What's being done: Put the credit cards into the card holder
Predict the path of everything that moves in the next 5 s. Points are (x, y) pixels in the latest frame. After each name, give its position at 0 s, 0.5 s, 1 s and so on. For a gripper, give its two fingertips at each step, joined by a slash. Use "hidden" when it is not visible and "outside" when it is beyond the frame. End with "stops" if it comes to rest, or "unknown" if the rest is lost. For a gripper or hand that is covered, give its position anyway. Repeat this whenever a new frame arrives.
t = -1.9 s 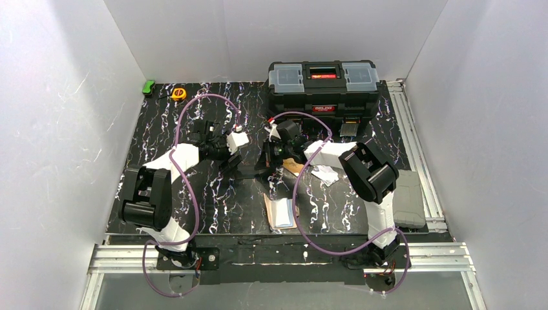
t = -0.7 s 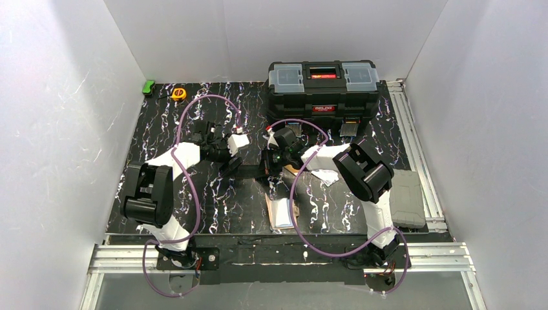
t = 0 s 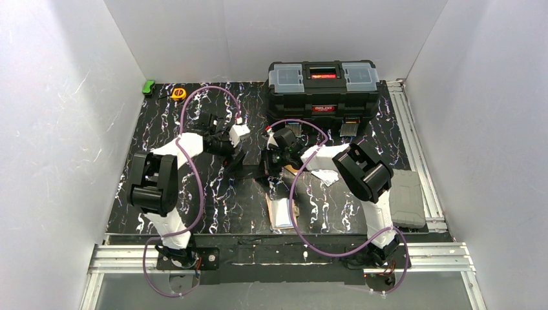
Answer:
left gripper: (230, 173)/(239, 170) (233, 172)/(242, 170) (228, 169)/(238, 167) (221, 163)/(230, 159) (224, 166)/(235, 163) (232, 168)/(244, 164) (242, 167)/(252, 162) (246, 168)/(256, 162) stops
right gripper: (259, 176)/(267, 178) (255, 177)/(266, 181) (261, 171)/(270, 174) (252, 157)/(262, 162) (250, 161)/(260, 166) (251, 161)/(259, 166) (253, 160)/(261, 165) stops

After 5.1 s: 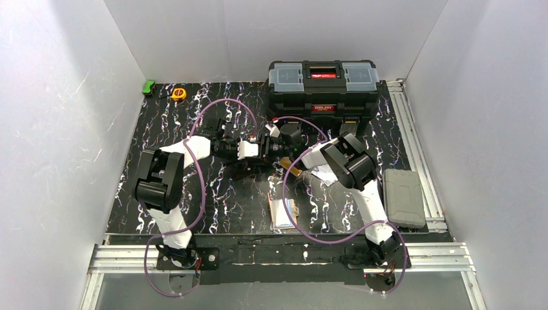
black credit card: (244, 172) (250, 171) (262, 169) (287, 170) (302, 190) (297, 197) (294, 203) (295, 215) (298, 220) (296, 220) (293, 219)
left gripper: (249, 169)/(259, 162) (248, 169)/(258, 162) (245, 170)/(256, 164) (235, 183)/(254, 177) (258, 189)/(272, 189) (267, 202)/(275, 205) (260, 208)/(265, 210) (258, 210)/(263, 212) (259, 210)/(264, 212) stops
right gripper: (255, 158)/(261, 164) (258, 160)/(263, 165) (265, 162)/(270, 166) (290, 168)/(293, 174) (305, 187)/(308, 194) (300, 196)/(303, 202) (298, 202)/(301, 208) (298, 213)/(302, 218) (301, 217)/(305, 222) (300, 216)/(304, 221) (296, 215)/(301, 219)

